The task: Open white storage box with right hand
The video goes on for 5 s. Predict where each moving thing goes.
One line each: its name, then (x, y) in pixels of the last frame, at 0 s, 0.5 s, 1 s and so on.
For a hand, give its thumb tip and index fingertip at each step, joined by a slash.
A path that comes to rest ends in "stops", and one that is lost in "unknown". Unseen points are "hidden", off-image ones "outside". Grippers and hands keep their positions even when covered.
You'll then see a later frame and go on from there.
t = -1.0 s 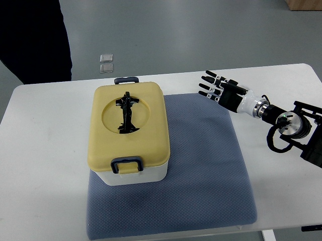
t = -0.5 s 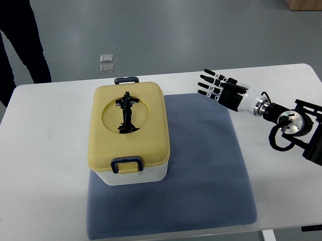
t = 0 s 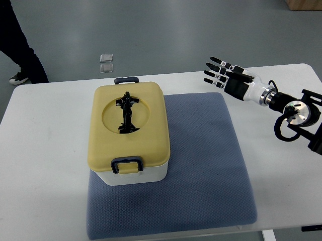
yellow lid with black handle: (129, 126) (129, 126) (129, 126) (129, 126) (129, 126) (129, 126) (129, 126) (127, 122) (116, 103) (127, 81) (211, 64)
white and black robot hand: (226, 73)/(211, 58) (221, 58)/(208, 35) (179, 54)/(162, 11) (158, 73)/(111, 39) (149, 93)/(100, 75) (139, 113)/(88, 110) (137, 112)/(100, 111) (135, 105)/(108, 105) (129, 77)/(103, 76) (143, 50)/(119, 47) (223, 40)/(207, 34)

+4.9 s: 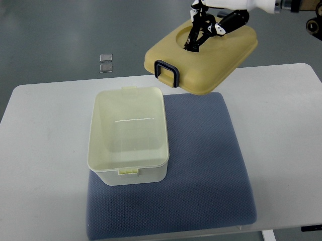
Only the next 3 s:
yellow lid with black handle: (201, 56) (235, 95) (216, 125) (209, 129) (207, 130) stops
white and black robot hand: (214, 30)/(197, 24) (246, 79)/(231, 72) (229, 110)/(212, 101) (228, 118)/(201, 95) (221, 100)/(199, 63) (217, 85)/(200, 55) (213, 83)/(198, 62)

